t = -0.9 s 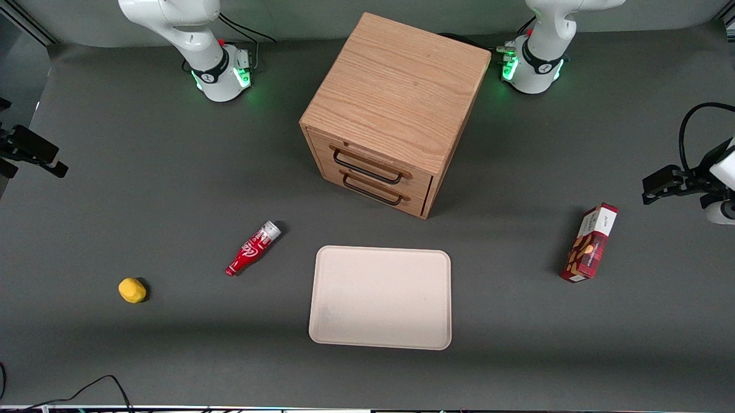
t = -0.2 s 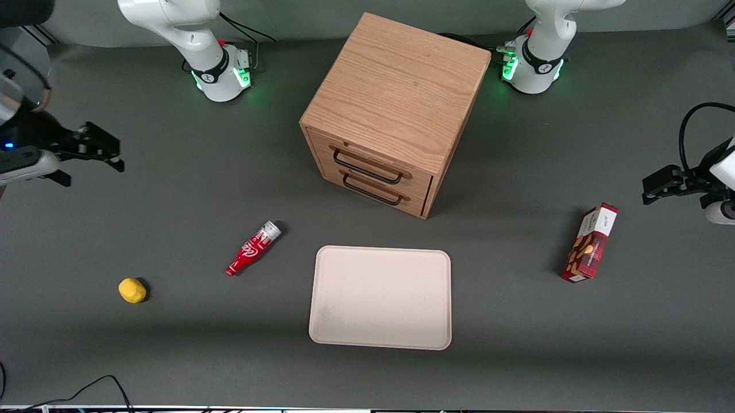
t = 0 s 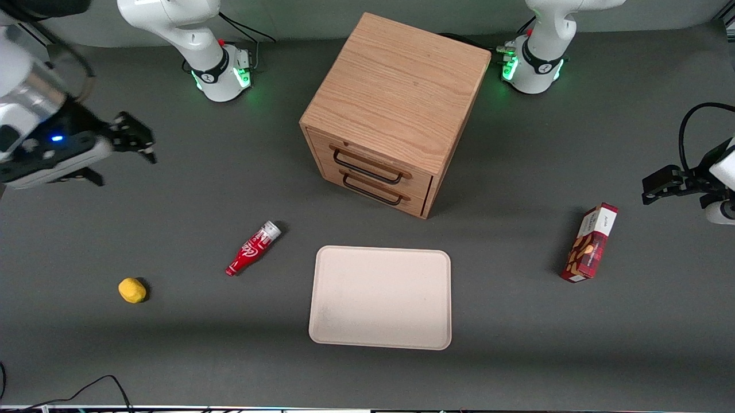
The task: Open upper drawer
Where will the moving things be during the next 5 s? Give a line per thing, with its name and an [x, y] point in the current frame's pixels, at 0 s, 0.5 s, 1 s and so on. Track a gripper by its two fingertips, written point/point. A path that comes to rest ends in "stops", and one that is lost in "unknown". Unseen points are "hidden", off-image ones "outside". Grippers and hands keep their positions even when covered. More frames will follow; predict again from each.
upper wooden drawer with black handle: [393, 119] [393, 119] [393, 119] [393, 119] [393, 119] [391, 123] [381, 142] [368, 170] [358, 189] [360, 189] [363, 184]
gripper: [106, 182]/[153, 161] [240, 177]/[275, 146] [304, 190]/[332, 158] [343, 198]/[365, 167] [353, 199]/[373, 167] [355, 209]/[374, 178] [330, 235]/[349, 203] [307, 264]/[329, 232] [293, 287]/[317, 256] [298, 285]/[323, 254] [304, 269]/[331, 240]

